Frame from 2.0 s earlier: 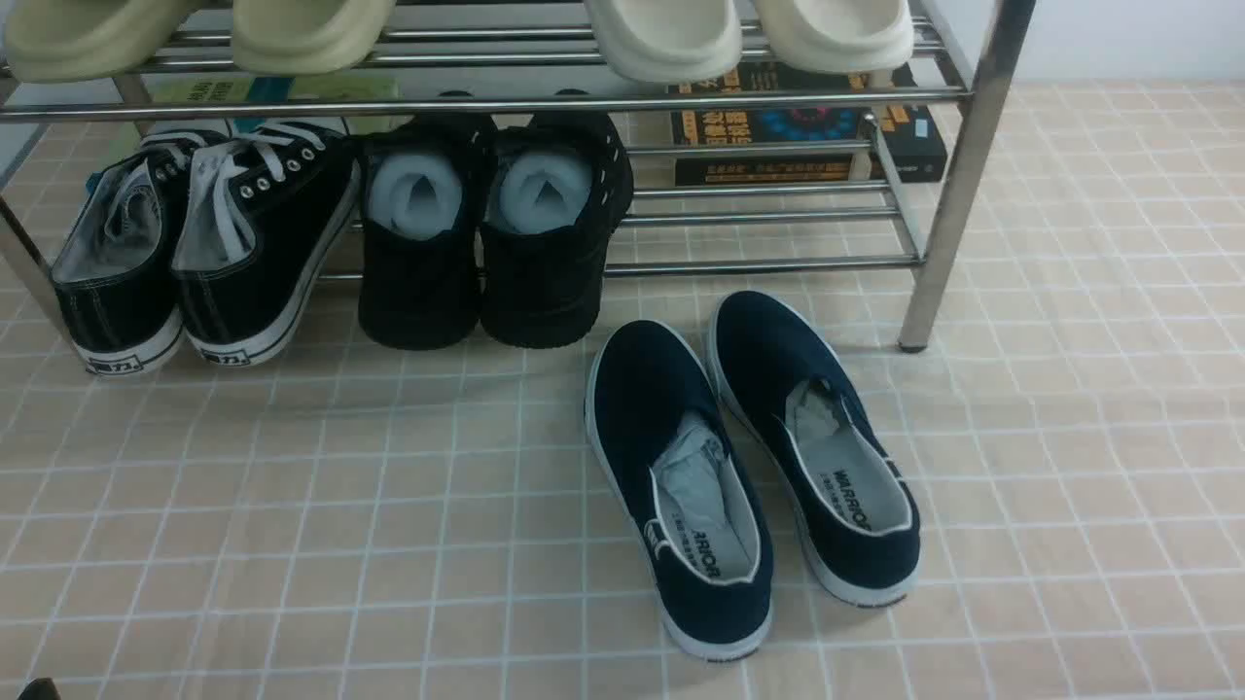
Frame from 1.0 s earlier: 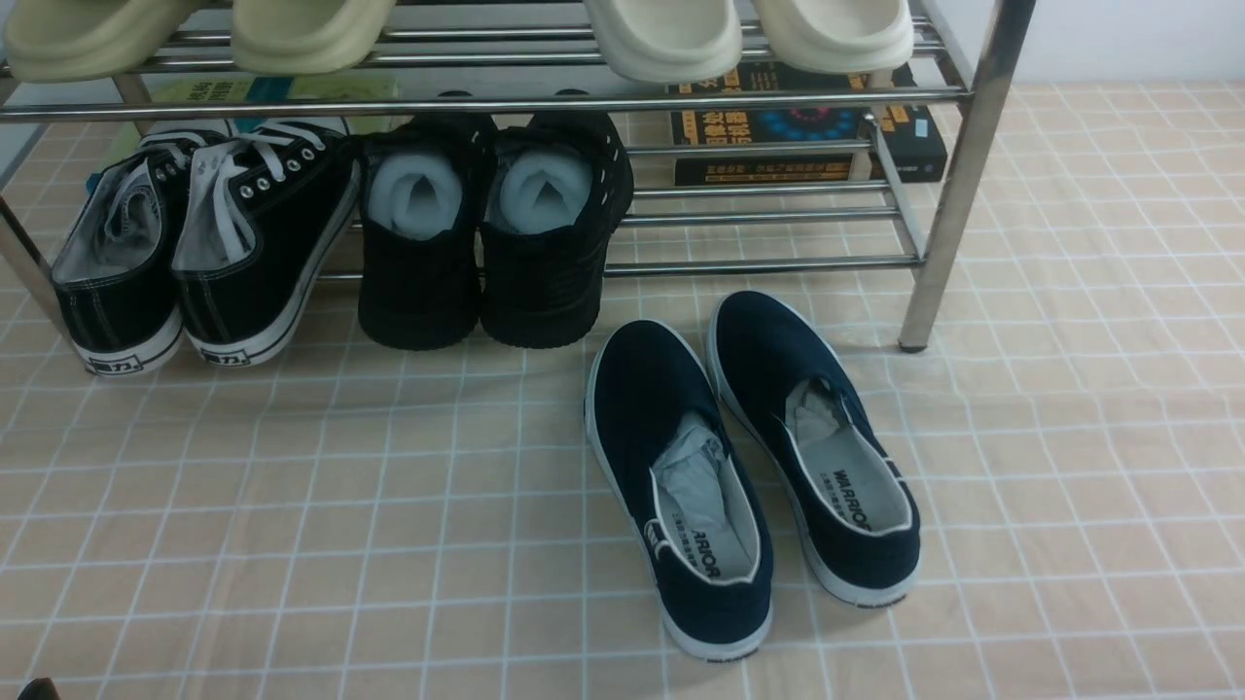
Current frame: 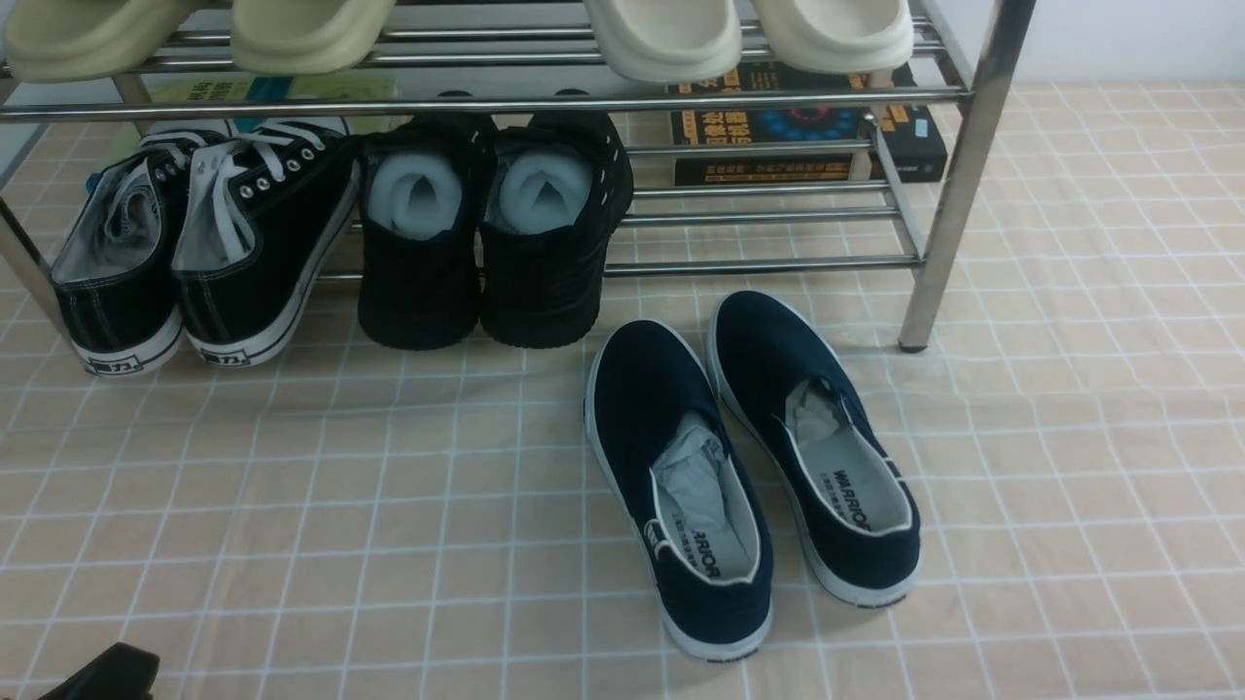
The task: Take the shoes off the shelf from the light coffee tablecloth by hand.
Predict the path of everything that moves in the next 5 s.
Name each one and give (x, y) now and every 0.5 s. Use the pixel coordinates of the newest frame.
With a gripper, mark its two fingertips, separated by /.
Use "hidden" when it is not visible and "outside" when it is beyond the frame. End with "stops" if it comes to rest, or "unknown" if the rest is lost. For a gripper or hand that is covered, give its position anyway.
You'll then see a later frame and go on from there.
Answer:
black canvas sneaker with white laces: (136, 249) (136, 249) (136, 249) (136, 249) (136, 249) (136, 249) (136, 249) (103, 248) (36, 240) (10, 302) (40, 403)
robot's left gripper: outside/(137, 671) (106, 658)/(107, 656) (14, 556)/(14, 556) outside (20, 246)/(26, 243) (18, 268)/(71, 238) (53, 292)/(103, 260) (63, 301)/(65, 300) outside outside outside

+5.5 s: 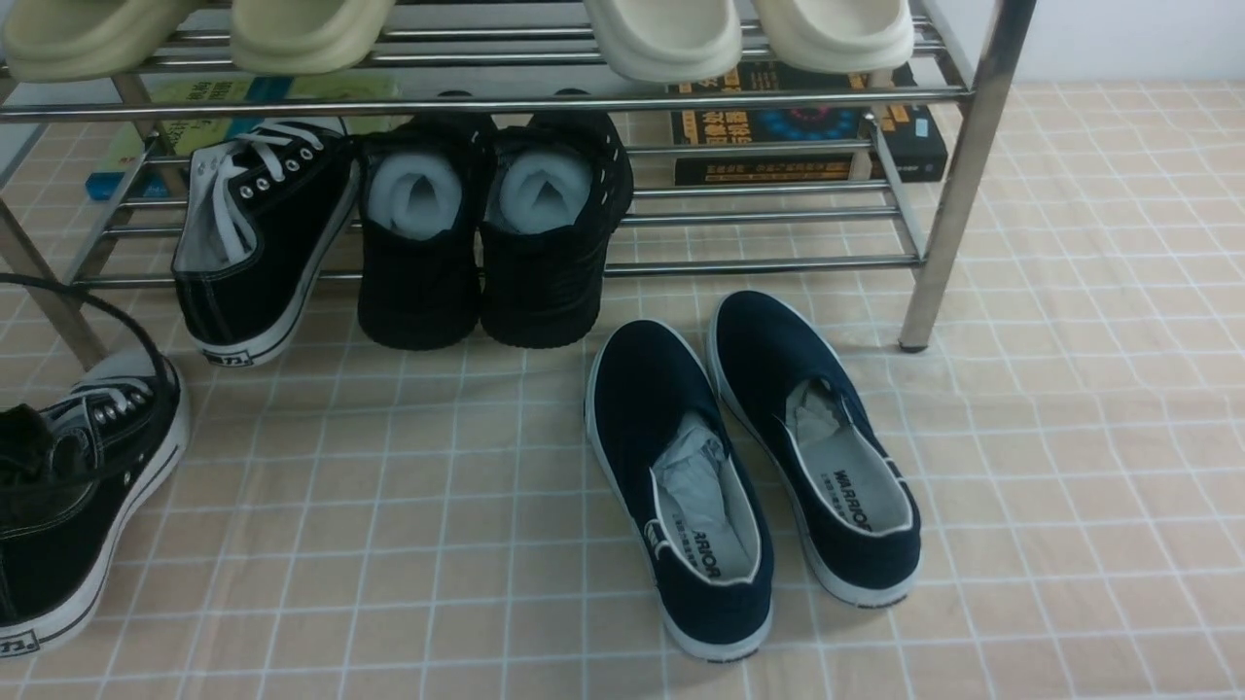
black canvas sneaker with white laces: (263, 237) (263, 237) (263, 237) (263, 237) (263, 237) (238, 242) (181, 291) (161, 369) (185, 405) (208, 479) (218, 507)
robot's left gripper: outside outside outside (129, 246)/(152, 236) (157, 271)/(207, 249) (193, 288)/(198, 286) (27, 281)/(31, 280) (82, 465)/(86, 463) (119, 494)/(124, 490) (122, 543)/(128, 540) (120, 530)/(134, 521)

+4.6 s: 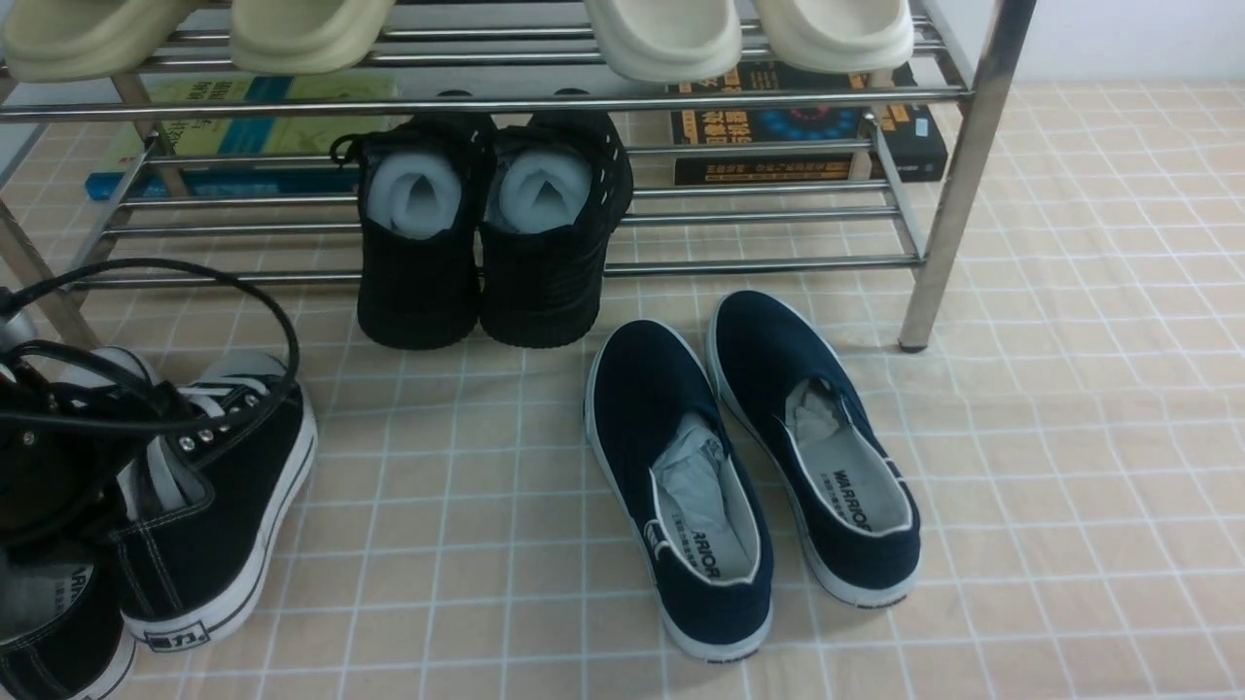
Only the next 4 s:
robot's left gripper: (122, 548)/(128, 545) (115, 530)/(140, 516) (32, 500)/(56, 495) (167, 573)/(167, 573) (114, 591)/(117, 591) (71, 636)/(77, 636) outside stops

